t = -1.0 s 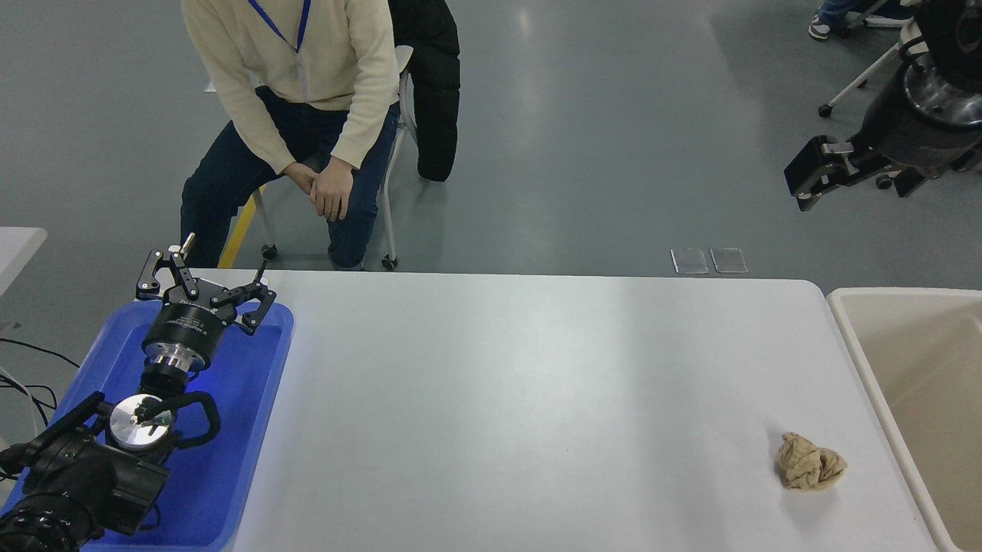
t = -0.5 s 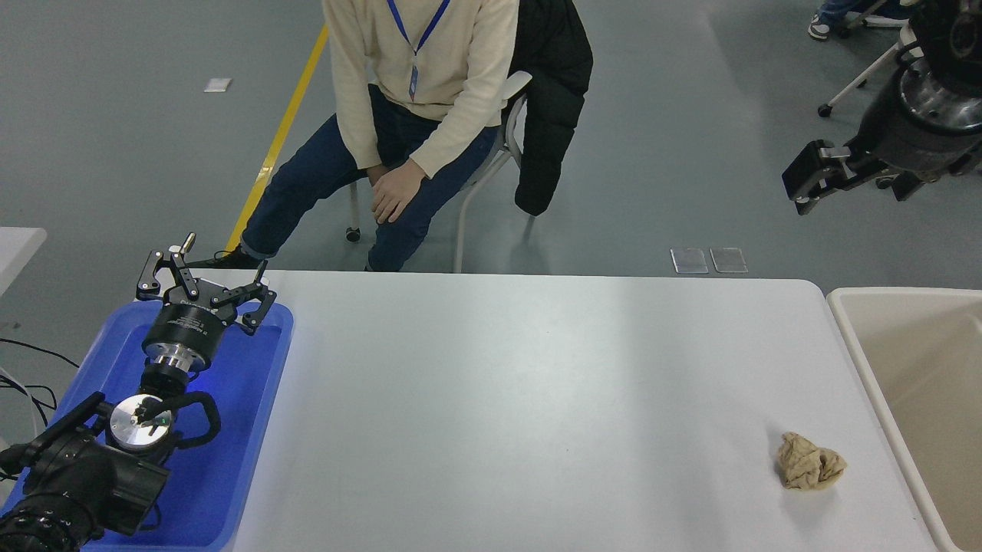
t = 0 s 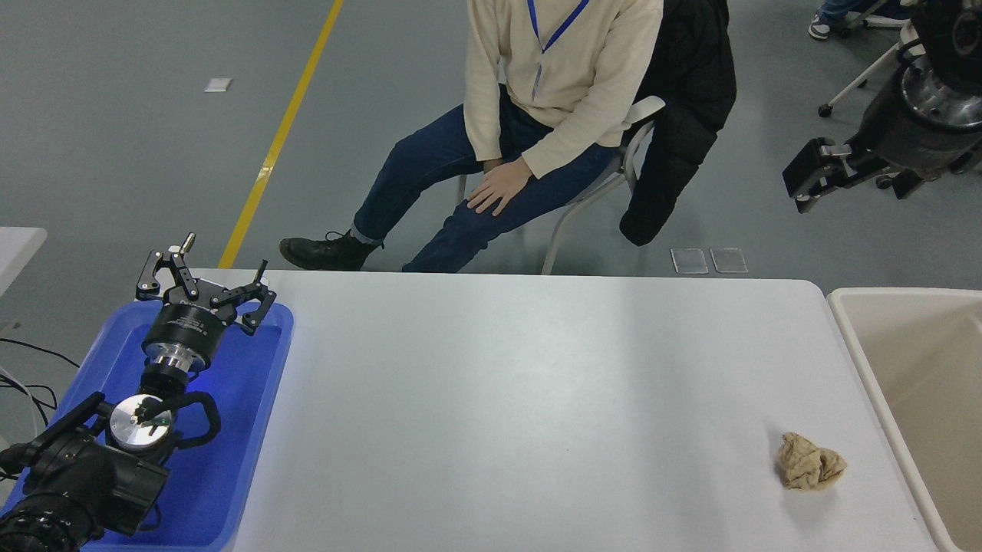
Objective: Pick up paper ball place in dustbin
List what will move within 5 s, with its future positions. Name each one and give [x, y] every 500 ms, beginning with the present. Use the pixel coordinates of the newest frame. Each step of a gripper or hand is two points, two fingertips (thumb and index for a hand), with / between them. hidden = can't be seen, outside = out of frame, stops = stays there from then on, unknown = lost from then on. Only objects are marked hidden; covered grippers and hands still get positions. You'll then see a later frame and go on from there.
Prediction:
crumpled brown paper ball: [809, 463] [809, 463] [809, 463] [809, 463] [809, 463] [809, 463] [809, 463] [811, 472] [840, 458] [888, 361] [938, 282]
human hand on the left: [503, 169]/[494, 190] [590, 164]/[577, 184] [619, 160]/[608, 178] [659, 180]/[647, 200] [714, 220]/[697, 238] [754, 241]/[737, 256] [787, 231]/[767, 247] [857, 168]/[846, 184] [931, 163]/[927, 183] [928, 177]/[922, 199] [929, 181]/[924, 202]
human hand on the right: [477, 182]/[466, 205] [558, 178]/[544, 198] [593, 170]/[597, 184] [624, 199]/[627, 214] [687, 235]/[688, 252] [747, 248]/[735, 264] [760, 251]/[755, 267] [870, 184]/[867, 200] [932, 178]/[933, 198] [922, 191]/[929, 213] [925, 193]/[932, 215]
robot's right gripper: [806, 206]/[898, 194] [819, 207]/[912, 197] [836, 242]/[929, 236] [829, 372]/[912, 371] [817, 452]/[894, 456] [792, 470]/[863, 477] [781, 462]/[848, 471] [795, 466]/[823, 470] [835, 466]/[835, 466] [872, 380]/[872, 380] [924, 264]/[924, 264]

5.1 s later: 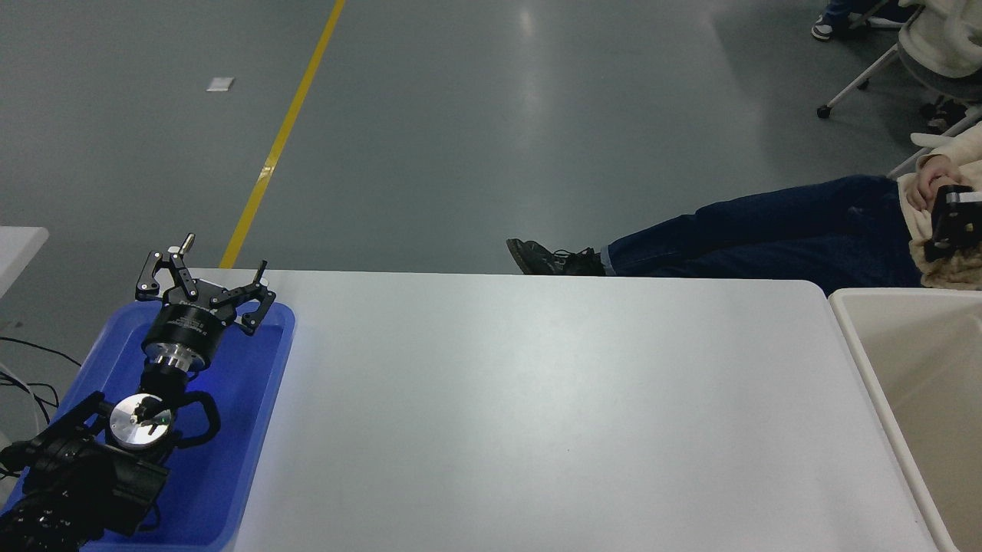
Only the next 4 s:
robot's right gripper: [939, 259]/[939, 259] outside outside outside outside [976, 333]/outside [852, 239]/[837, 298] [823, 230]/[772, 274] [828, 239]/[779, 280]

